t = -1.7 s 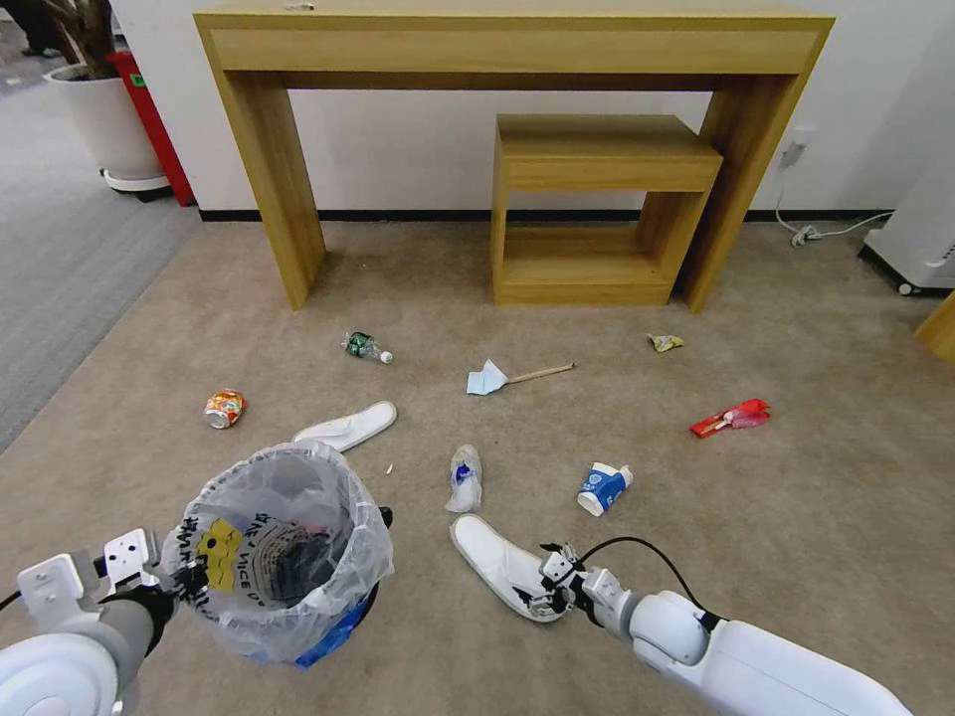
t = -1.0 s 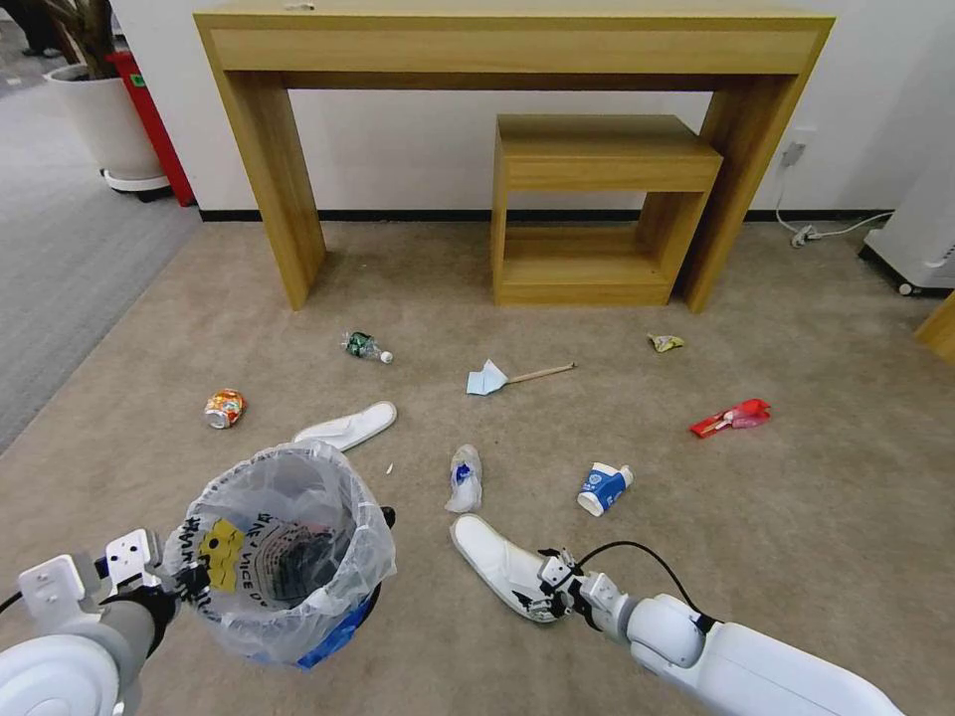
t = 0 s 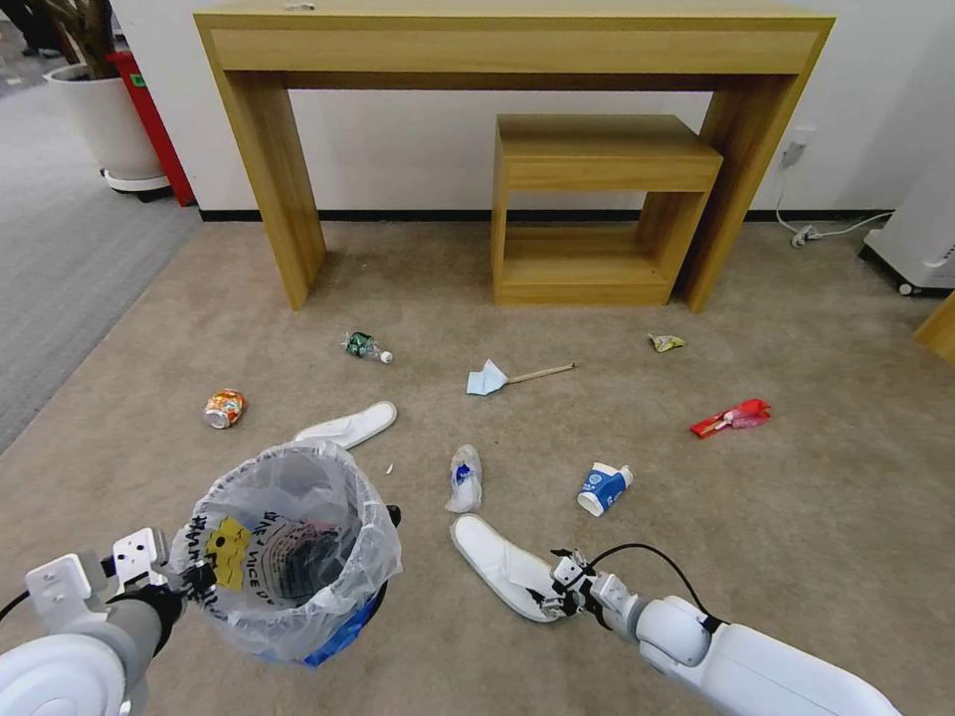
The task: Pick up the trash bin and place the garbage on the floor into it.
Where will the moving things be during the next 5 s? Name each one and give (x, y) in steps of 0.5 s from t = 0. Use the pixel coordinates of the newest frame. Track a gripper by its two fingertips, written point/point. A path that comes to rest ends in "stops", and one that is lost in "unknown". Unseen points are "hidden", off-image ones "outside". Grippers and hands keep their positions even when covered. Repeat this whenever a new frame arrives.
trash bin with plastic liner: (288, 553) (290, 551) (293, 550) (295, 549) (295, 551) (299, 553) (301, 557) (303, 558) (307, 558) (312, 562) (316, 566)
white slipper: (507, 568) (507, 568) (507, 566) (507, 562) (517, 549) (543, 522) (523, 480) (473, 455) (416, 446) (355, 459) (276, 454)
robot's left gripper: (212, 560)/(213, 560) (214, 559)/(215, 559) (218, 556)/(219, 556) (220, 555)/(221, 555) (221, 557)/(222, 557) (226, 557)/(227, 556) (229, 561)/(229, 560) (229, 561)/(230, 561) (234, 561)/(235, 561) (238, 563)/(239, 562) (244, 566)/(245, 566)
robot's right gripper: (553, 552)/(529, 590) (547, 553)/(524, 590) (538, 559)/(528, 575) (533, 567)/(531, 570) (538, 557)/(538, 557) (574, 532)/(574, 532) (550, 495)/(550, 495) (505, 471)/(505, 471) (460, 474)/(460, 474) (409, 492)/(409, 492) (351, 481)/(351, 481)

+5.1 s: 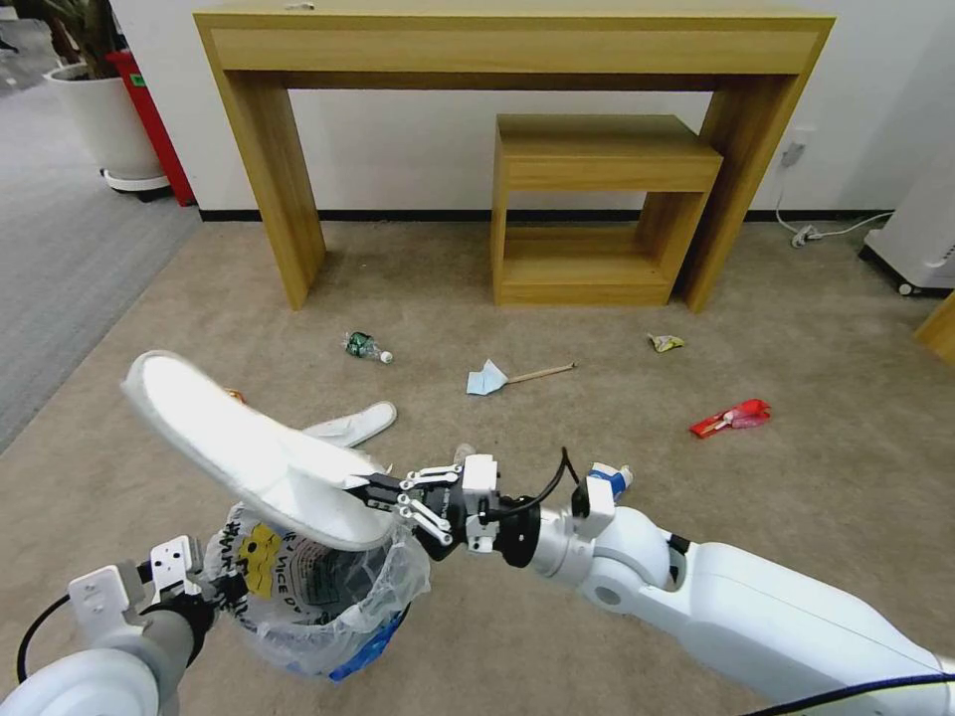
white slipper: (260, 453) (224, 488) (201, 519) (200, 527) (220, 526) (259, 540) (329, 576) (338, 589) (335, 591) stops
robot's right gripper: (343, 484)/(343, 485) (307, 514)/(307, 515) (288, 538)/(287, 539) (286, 543)/(286, 543) (304, 538)/(304, 538) (308, 540)/(305, 552) (319, 525)/(302, 586) (346, 451)/(313, 530) (417, 350)/(373, 405) (552, 331)/(503, 363) (617, 344)/(562, 366)

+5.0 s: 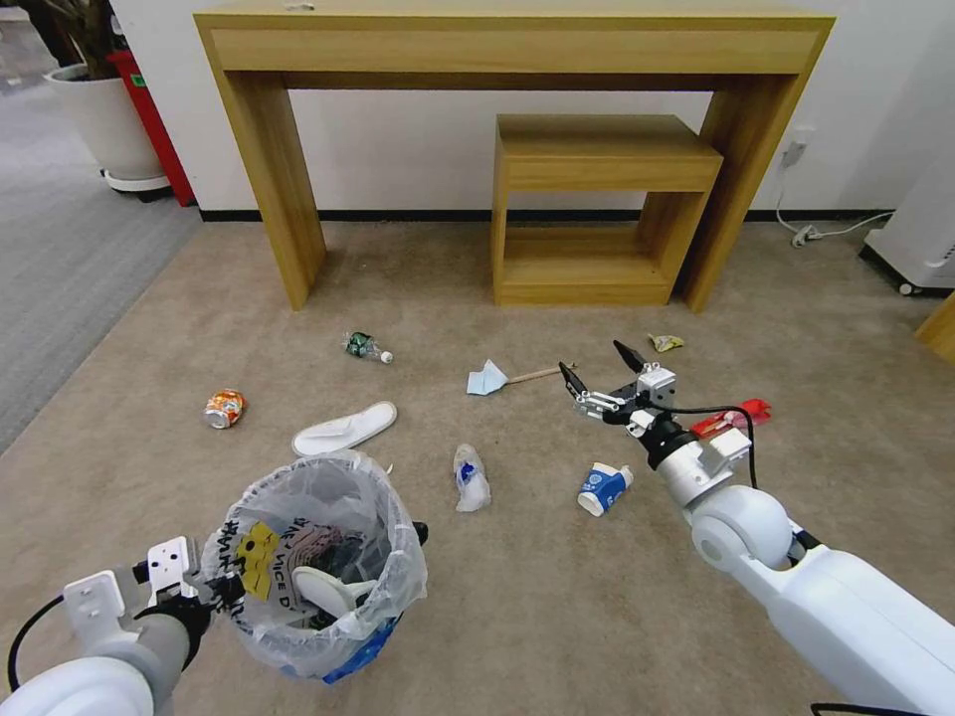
flattened red paper cup: hidden hidden hidden hidden hidden (391, 506) (420, 506) (457, 506) (494, 506) (520, 506) (545, 506)
robot's right gripper: (617, 344)/(562, 366) (637, 357)/(580, 374) (635, 359)/(578, 378) (631, 361)/(574, 380) (628, 359)/(571, 379) (628, 359)/(572, 379) (624, 360)/(568, 380) stops

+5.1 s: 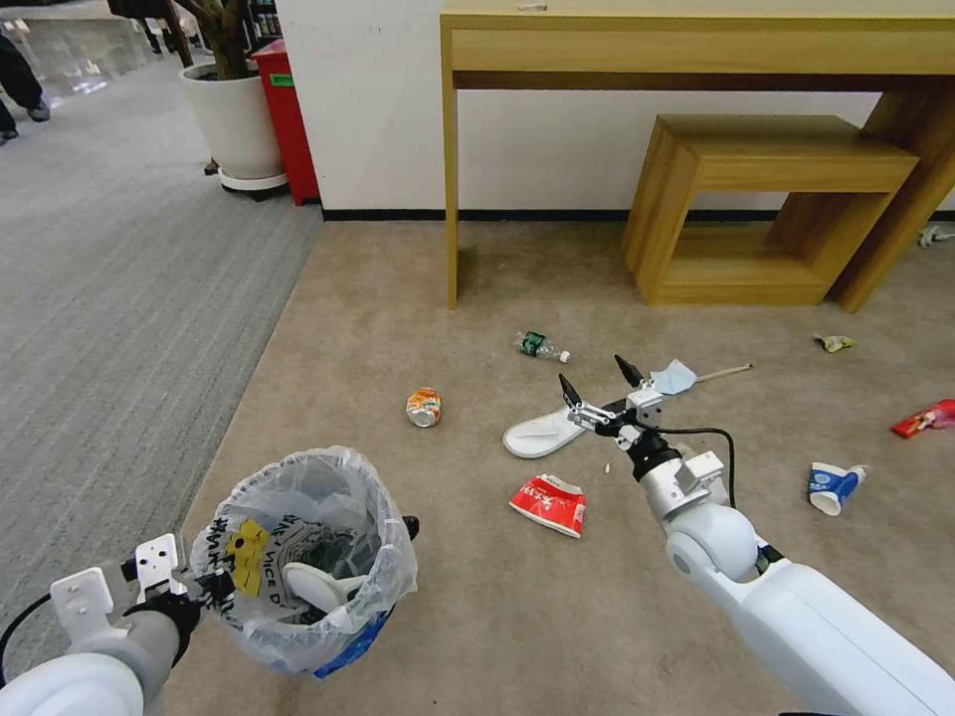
flattened red paper cup: (551, 506) (553, 519) (554, 533) (559, 561) (562, 578) stops
robot's right gripper: (617, 359)/(562, 378) (614, 360)/(558, 380) (613, 361)/(557, 380) (612, 361)/(557, 381) (612, 361)/(556, 381) (592, 381)/(550, 419) (628, 405)/(585, 440) (641, 439)/(601, 477) (636, 482)/(603, 527) (626, 516)/(600, 567) (639, 534)/(611, 582)

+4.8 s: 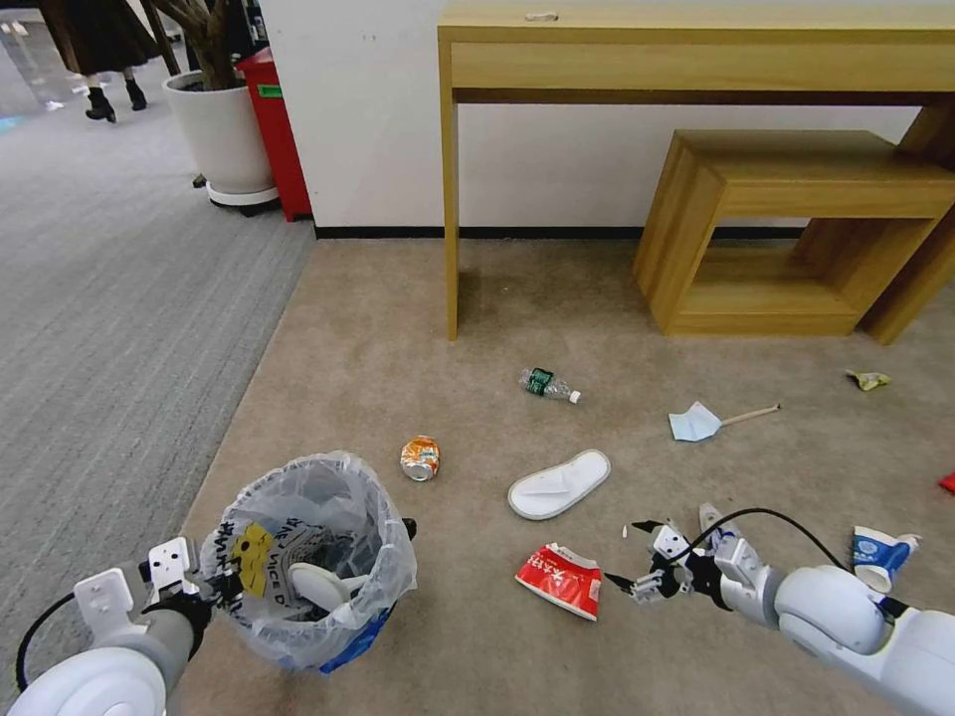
flattened red paper cup: (563, 580) (563, 580) (563, 580) (563, 580) (563, 580) (562, 580) (562, 579) (561, 577) (564, 583) (560, 569) (542, 536)
robot's right gripper: (634, 525)/(607, 575) (639, 541)/(611, 589) (636, 543)/(608, 589) (624, 542)/(596, 584) (595, 531)/(568, 572) (582, 537)/(557, 576) (584, 550)/(559, 587) (575, 551)/(556, 578) (568, 561)/(564, 567) (572, 562)/(572, 563) (550, 517)/(550, 517)

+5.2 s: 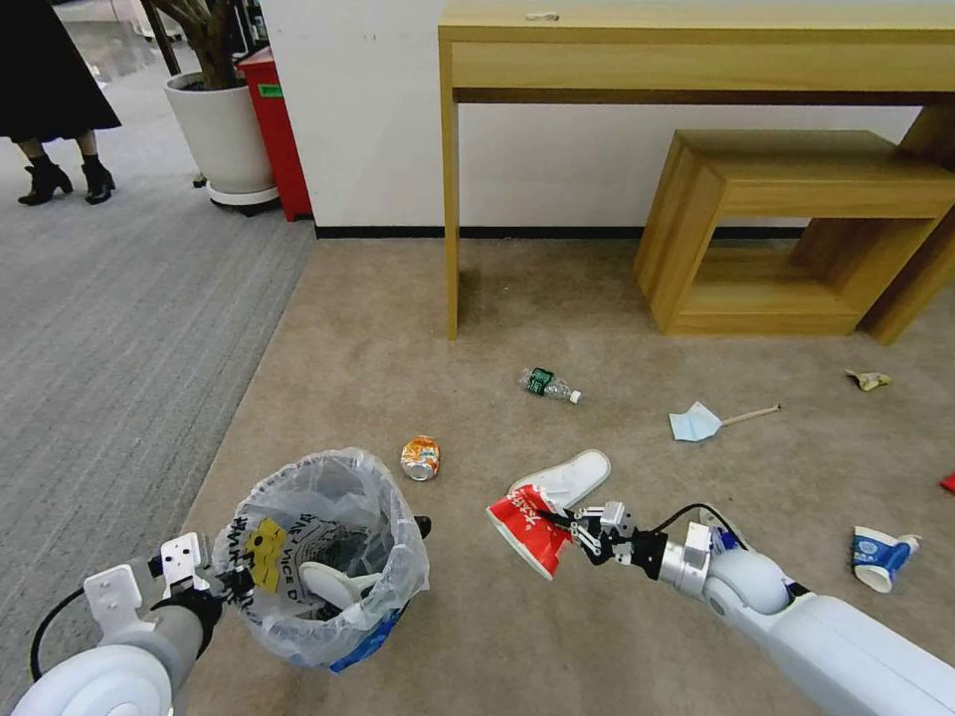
white slipper: (337, 586) (342, 588) (339, 579) (334, 585) (332, 585) (332, 587) (326, 589) (318, 590) (312, 590) (306, 588) (303, 588)
flattened red paper cup: (531, 530) (492, 492) (430, 452) (340, 470) (297, 530) (300, 546) (303, 544) (304, 539) (319, 549) (336, 561) (345, 567)
robot's right gripper: (541, 512)/(541, 513) (502, 474)/(502, 474) (451, 434)/(451, 435) (361, 447)/(361, 448) (304, 511)/(304, 512) (314, 529)/(314, 529) (315, 516)/(315, 517) (318, 514)/(317, 522) (327, 491)/(321, 546) (334, 447)/(320, 534) (337, 425)/(316, 510)

